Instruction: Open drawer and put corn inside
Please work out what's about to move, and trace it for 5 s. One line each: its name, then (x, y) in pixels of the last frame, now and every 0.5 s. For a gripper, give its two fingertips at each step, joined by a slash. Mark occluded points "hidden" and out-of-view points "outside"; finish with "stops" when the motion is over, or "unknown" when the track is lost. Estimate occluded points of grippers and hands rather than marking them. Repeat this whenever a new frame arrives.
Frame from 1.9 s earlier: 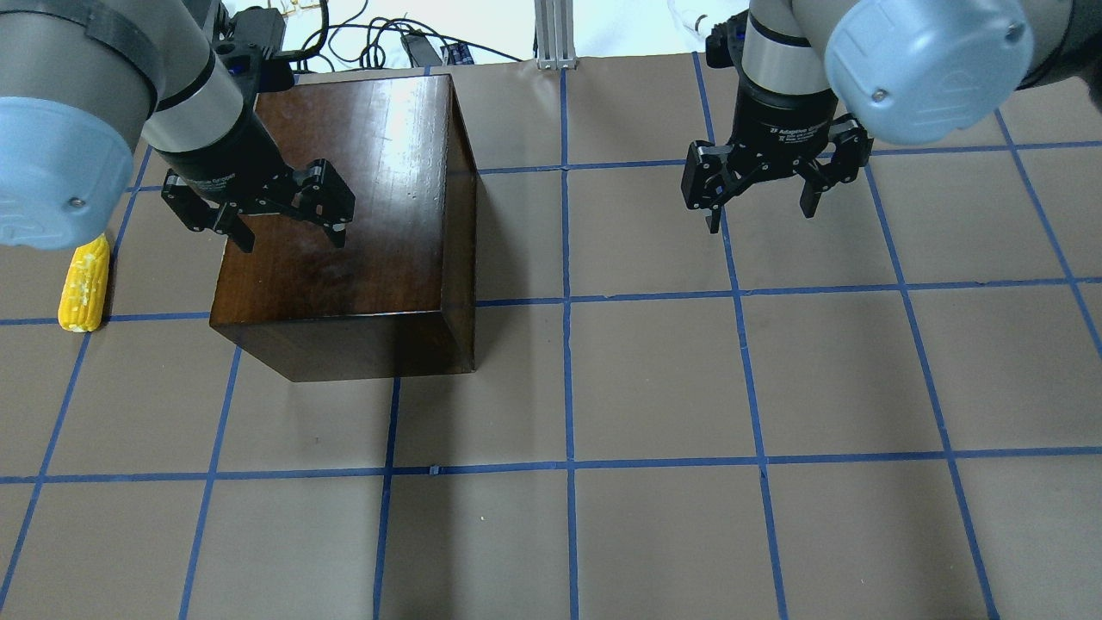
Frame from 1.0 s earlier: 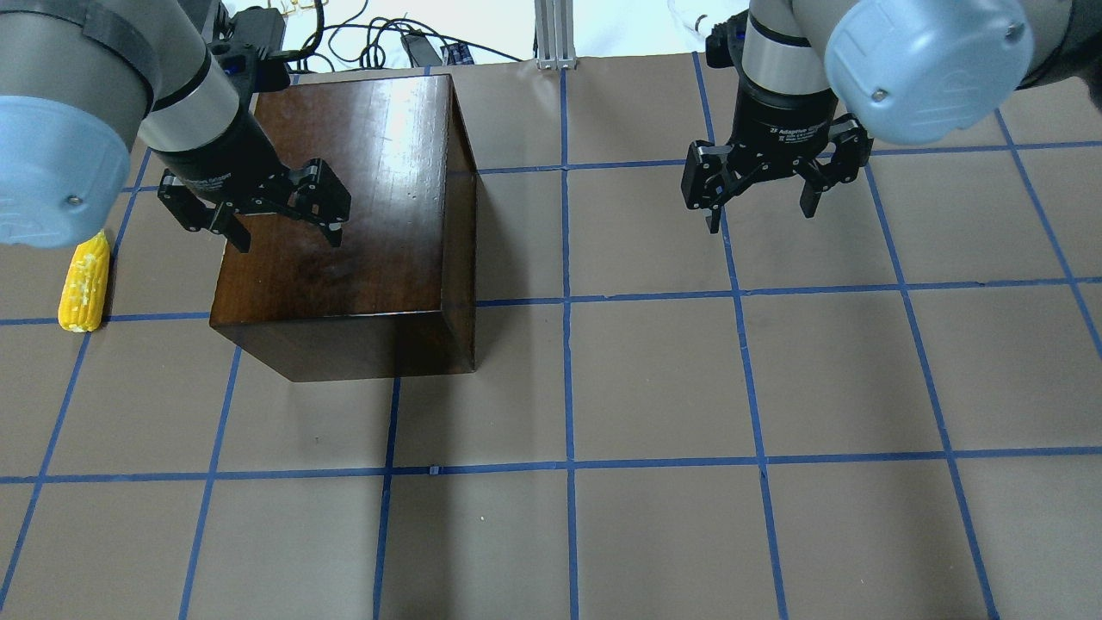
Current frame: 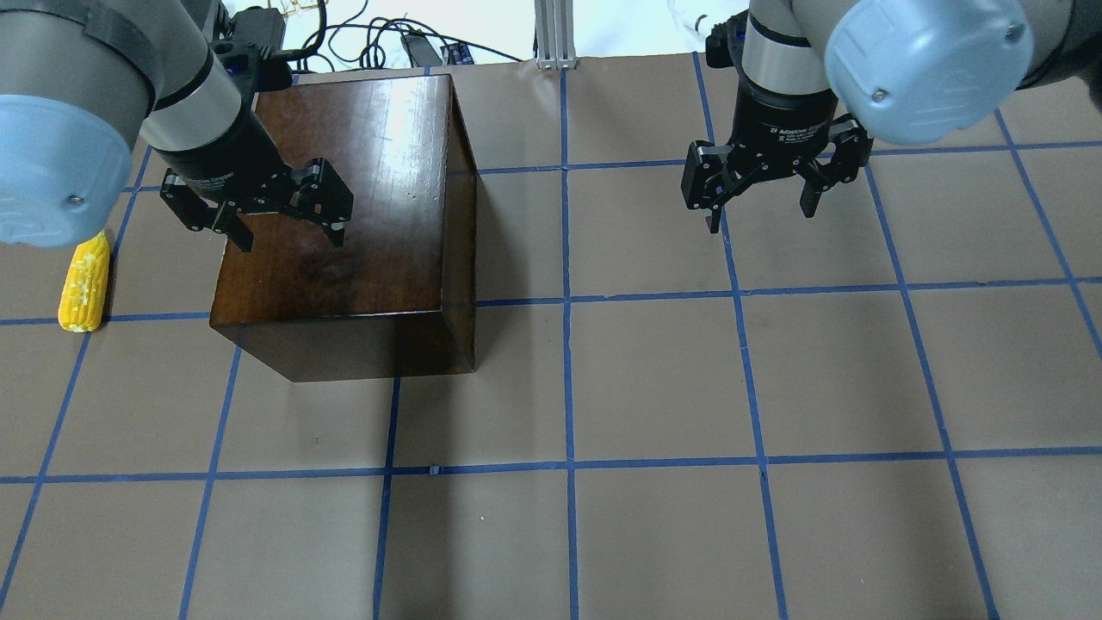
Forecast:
robot's left gripper: (256, 245)/(339, 239) (257, 248)/(340, 243) (255, 242)/(338, 237) (242, 232)/(326, 225) (142, 199)/(227, 182) (58, 198)/(136, 184) (89, 222)/(151, 211) (129, 214)/(182, 207) (172, 221)/(217, 211) (193, 231)/(235, 218) (210, 234)/(248, 220)

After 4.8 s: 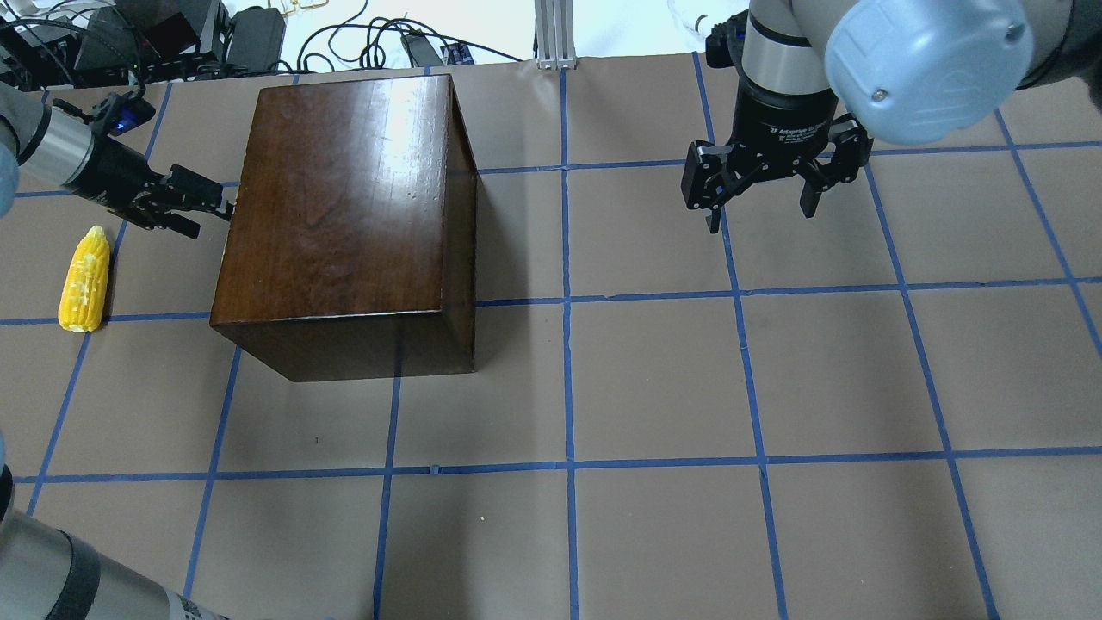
wooden drawer: hidden hidden hidden (322, 226) (317, 226) (309, 226) (300, 227) (290, 227) (279, 228) (269, 229) (259, 230)
robot's left gripper: (203, 232)/(243, 219) (214, 237)/(252, 223) (220, 243)/(257, 228) (219, 242)/(255, 228) (213, 239)/(250, 225) (203, 240)/(241, 225) (193, 240)/(230, 226) (185, 236)/(223, 223) (171, 235)/(208, 224) (161, 234)/(199, 224) (147, 232)/(186, 223)

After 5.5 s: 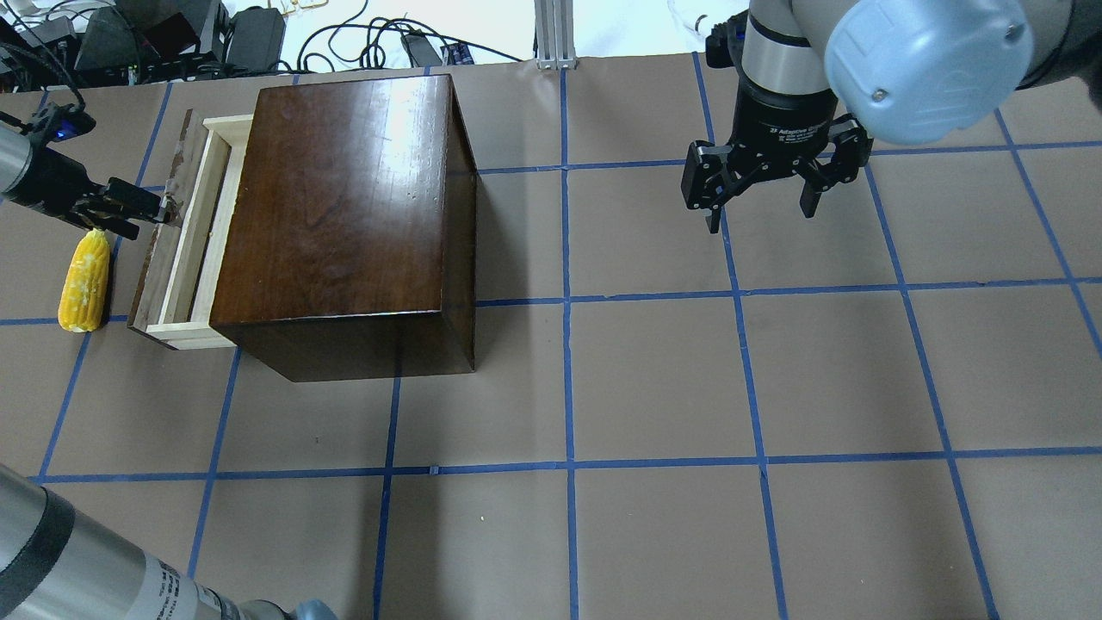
wooden drawer: (250, 231) (239, 231) (232, 232) (226, 232) (220, 232) stops
robot's left gripper: (137, 233)/(175, 226) (128, 230)/(167, 225) (119, 231)/(158, 226) (111, 228)/(151, 225) (105, 228)/(145, 225) (91, 225)/(132, 223) (43, 228)/(92, 223) (21, 243)/(77, 232) (39, 269)/(95, 256) (53, 284)/(107, 272) (64, 288)/(115, 277)

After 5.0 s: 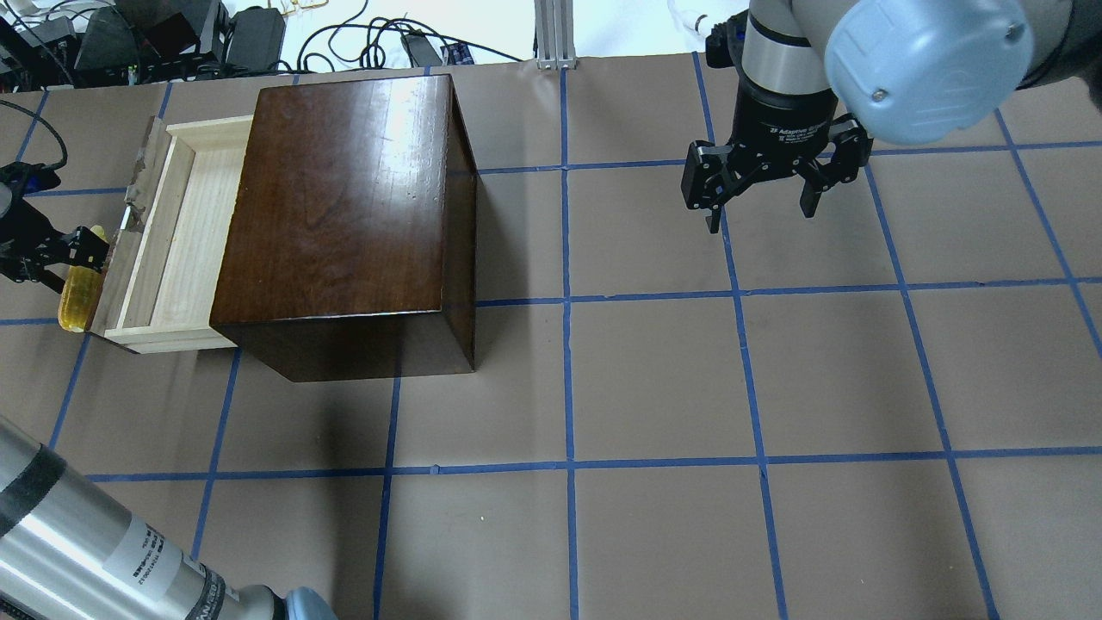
yellow corn cob: (84, 281) (81, 277) (47, 245) (34, 202) (94, 168) (149, 162) (193, 205) (197, 210) (198, 215) (185, 214) (179, 214)
robot's left gripper: (66, 288)/(115, 278) (76, 285)/(100, 280) (44, 257)/(69, 252) (7, 201)/(26, 199) (69, 150)/(89, 149) (161, 171)/(179, 169) (194, 213)/(211, 211) (197, 216)/(220, 213) (185, 210)/(233, 202) (163, 199)/(222, 190) (154, 163)/(220, 161)

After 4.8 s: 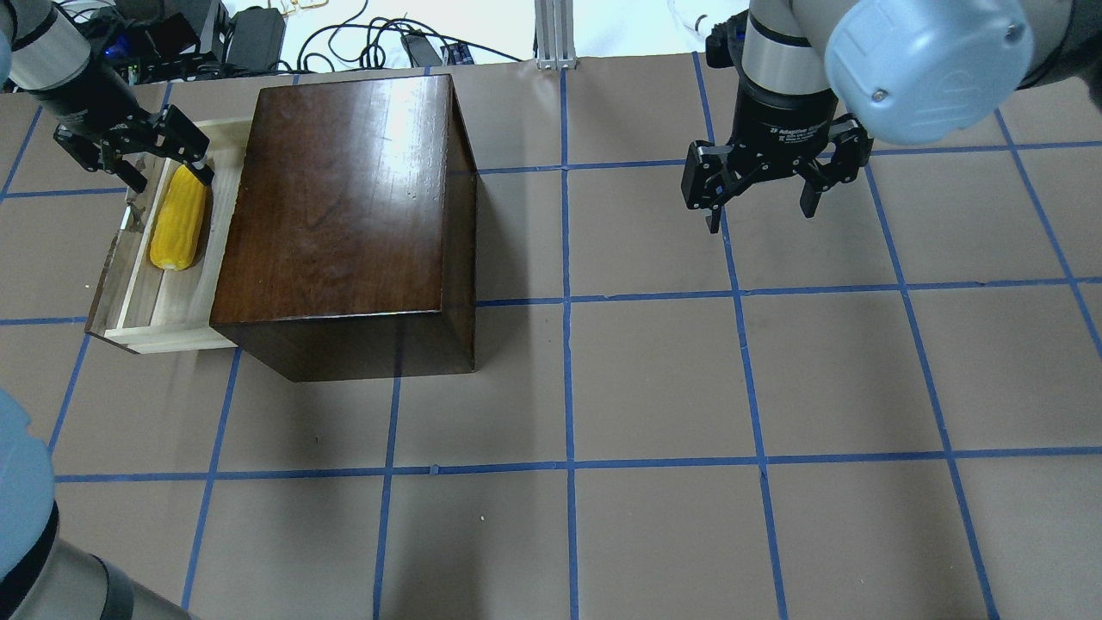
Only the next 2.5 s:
robot's left gripper: (145, 182)/(208, 176) (183, 145)/(253, 145) (240, 148)/(316, 146) (275, 178)/(353, 178) (271, 207)/(351, 207) (269, 224)/(350, 224)

